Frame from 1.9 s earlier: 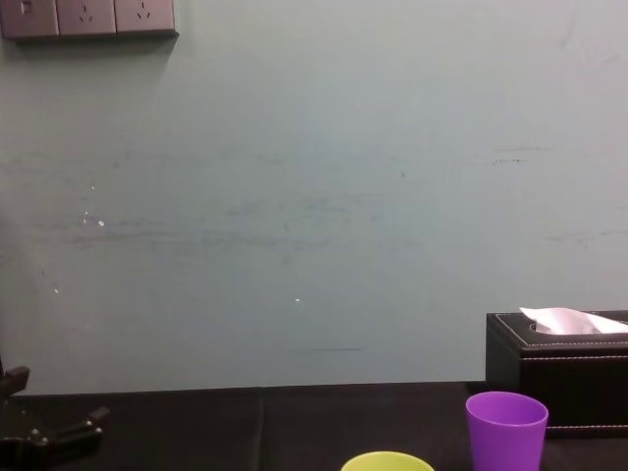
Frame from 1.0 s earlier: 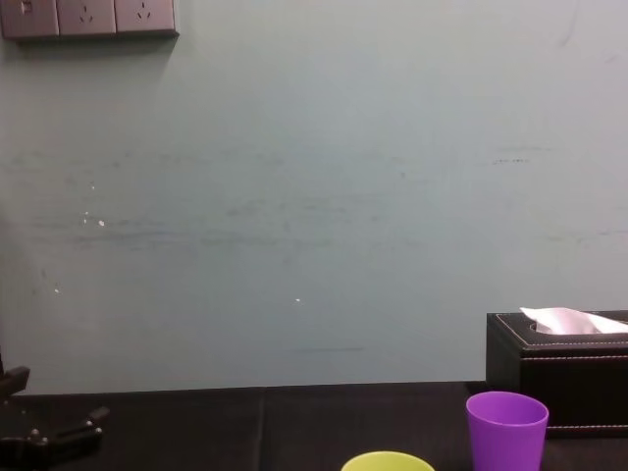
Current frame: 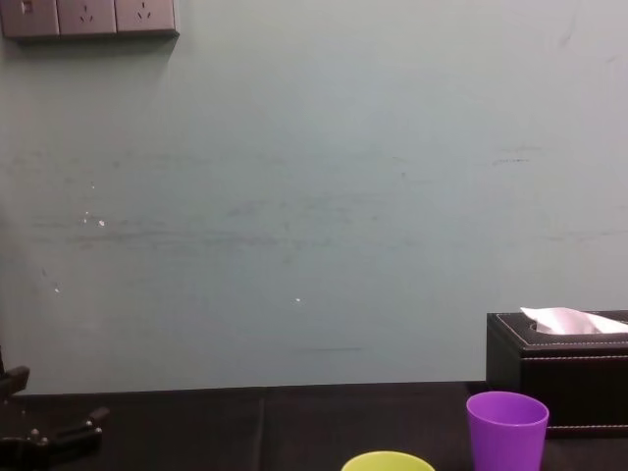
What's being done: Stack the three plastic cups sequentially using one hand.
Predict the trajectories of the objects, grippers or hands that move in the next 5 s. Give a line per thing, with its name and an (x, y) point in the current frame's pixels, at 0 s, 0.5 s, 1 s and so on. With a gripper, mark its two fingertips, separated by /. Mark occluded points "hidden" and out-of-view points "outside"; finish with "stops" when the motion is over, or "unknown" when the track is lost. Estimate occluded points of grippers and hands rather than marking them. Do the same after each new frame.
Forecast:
blue plastic cup: hidden hidden hidden hidden hidden (573, 459) (569, 372) (557, 356) (545, 340) (533, 342) (523, 344)
right gripper: outside outside outside outside outside outside (548, 358)/(592, 337) (531, 344)/(577, 322) (515, 330)/(561, 308) (503, 331)/(551, 310) (494, 332)/(541, 312)

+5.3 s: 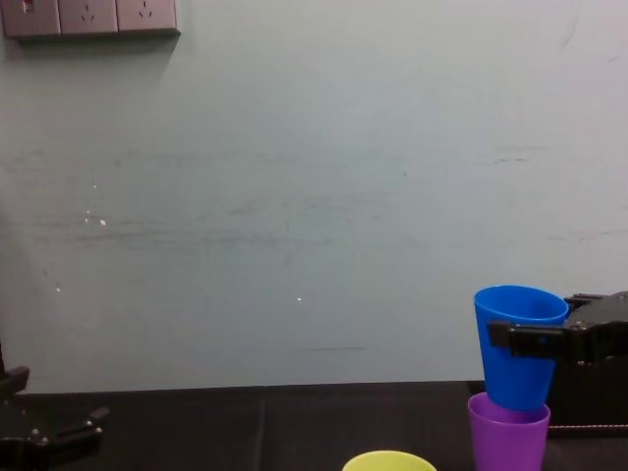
blue plastic cup: (519, 344) (517, 356) (515, 368) (513, 377) (514, 380) (509, 430) stops
right gripper: (490, 333)/(537, 313) (488, 345)/(535, 325) (486, 358)/(533, 337) (485, 369)/(532, 347) (485, 373)/(532, 350) (480, 374)/(537, 343) (481, 371)/(536, 339) (489, 386)/(539, 346) (507, 431)/(551, 393) (520, 465)/(559, 451) (498, 469)/(534, 469)

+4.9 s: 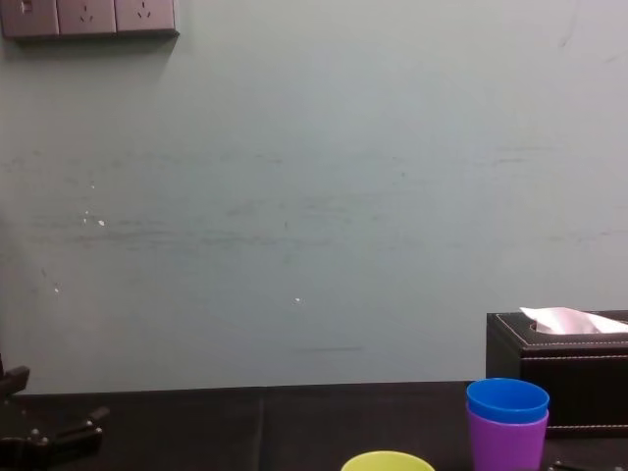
yellow-green plastic cup: (389, 464) (389, 464) (389, 464) (389, 464) (389, 464) (389, 464) (390, 463) (392, 462) (392, 461) (408, 450) (449, 372)
right gripper: (505, 469)/(540, 469) (471, 469)/(510, 469) (448, 469)/(489, 469) (425, 469)/(468, 469) (402, 469)/(447, 469) (378, 469)/(423, 469) (368, 469)/(413, 469) (368, 469)/(412, 469) (369, 469)/(411, 469) (382, 469)/(428, 465) (425, 384)/(469, 356)

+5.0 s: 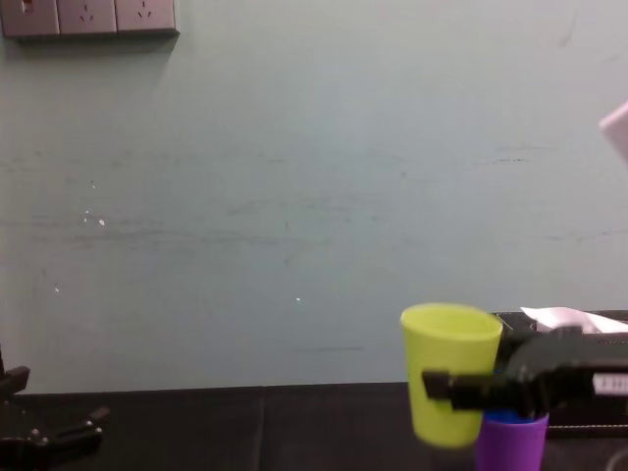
yellow-green plastic cup: (449, 372) (473, 356) (497, 341) (509, 335) (506, 342) (508, 352) (509, 377) (509, 411) (509, 418) stops
right gripper: (425, 384)/(469, 356) (448, 365)/(491, 342) (471, 347)/(513, 328) (483, 339)/(524, 323) (481, 349)/(522, 331) (482, 360)/(523, 341) (482, 366)/(528, 342) (479, 369)/(533, 338) (485, 366)/(542, 333) outside outside

